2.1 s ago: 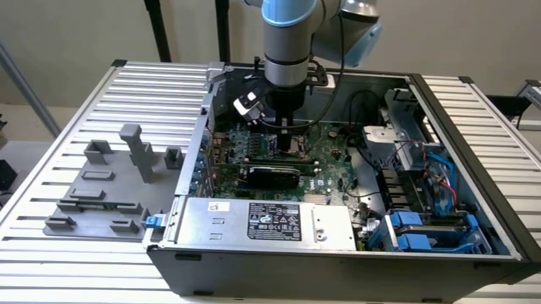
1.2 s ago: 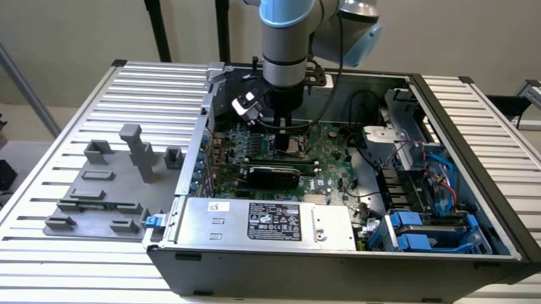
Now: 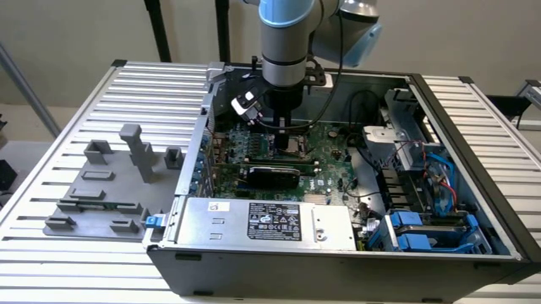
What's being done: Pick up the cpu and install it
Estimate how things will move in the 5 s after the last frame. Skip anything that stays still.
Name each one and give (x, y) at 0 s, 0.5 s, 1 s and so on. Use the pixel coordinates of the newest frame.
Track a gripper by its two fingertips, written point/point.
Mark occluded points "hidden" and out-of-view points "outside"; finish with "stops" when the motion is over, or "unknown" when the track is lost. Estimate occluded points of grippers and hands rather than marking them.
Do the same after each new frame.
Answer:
gripper: (281, 152)/(281, 135) (281, 152)/(281, 135) (281, 151)/(281, 134) (281, 149)/(281, 134) (281, 146)/(281, 137) (281, 143)/(281, 141) (281, 142)/(281, 142) (281, 142)/(281, 142) (281, 142)/(281, 142) (283, 142)/(283, 141) (290, 140)/(290, 140)

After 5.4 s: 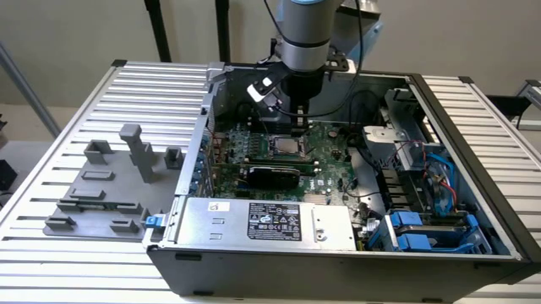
gripper: (296, 136)/(296, 136) (303, 130)/(303, 130) (314, 125)/(314, 125) (325, 124)/(325, 124) (334, 125)/(334, 124) (334, 128)/(334, 128) (333, 131)/(333, 131) (332, 134)/(332, 134) (327, 134)/(327, 134) (320, 134)/(320, 133) (312, 133)/(312, 133)

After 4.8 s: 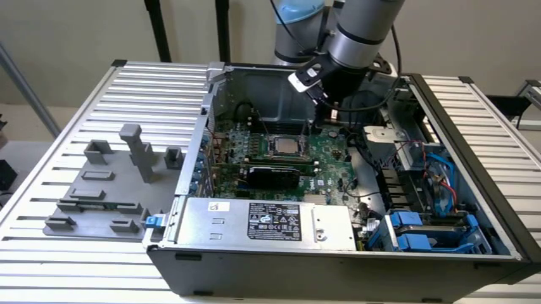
metal CPU socket load plate: (303, 135) (298, 136) (294, 137) (290, 141) (287, 145) stops
gripper: (315, 133)/(315, 133) (307, 133)/(307, 132) (299, 132)/(299, 132) (291, 131)/(291, 131) (283, 131)/(283, 131) (277, 134)/(277, 133) (273, 137)/(273, 136) (272, 140)/(272, 139) (272, 143)/(272, 142) (271, 146)/(271, 145) (270, 148)/(270, 148)

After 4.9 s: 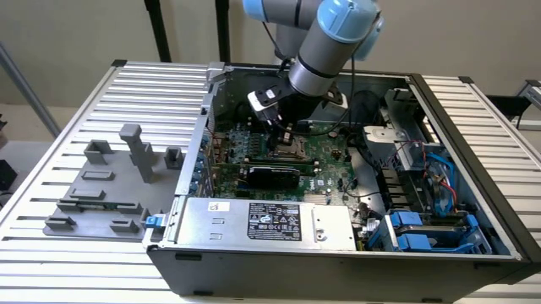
gripper: (271, 148)/(271, 148) (270, 149)/(270, 149) (270, 147)/(270, 146) (268, 144)/(268, 144) (264, 143)/(264, 143) (264, 143)/(264, 143) (264, 143)/(264, 143) (264, 143)/(264, 143) (261, 142)/(261, 142) (260, 139)/(260, 139) (258, 137)/(258, 136)

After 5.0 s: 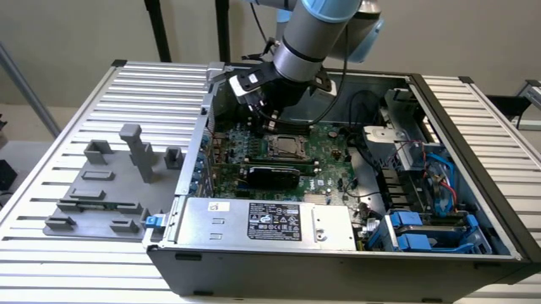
gripper: (258, 137)/(258, 136) (256, 136)/(256, 136) (252, 135)/(252, 135) (245, 134)/(245, 134) (244, 133)/(244, 132) (245, 131)/(245, 131) (246, 129)/(246, 129) (247, 128)/(247, 127) (248, 125)/(248, 125) (249, 122)/(249, 122) (250, 120)/(251, 119)

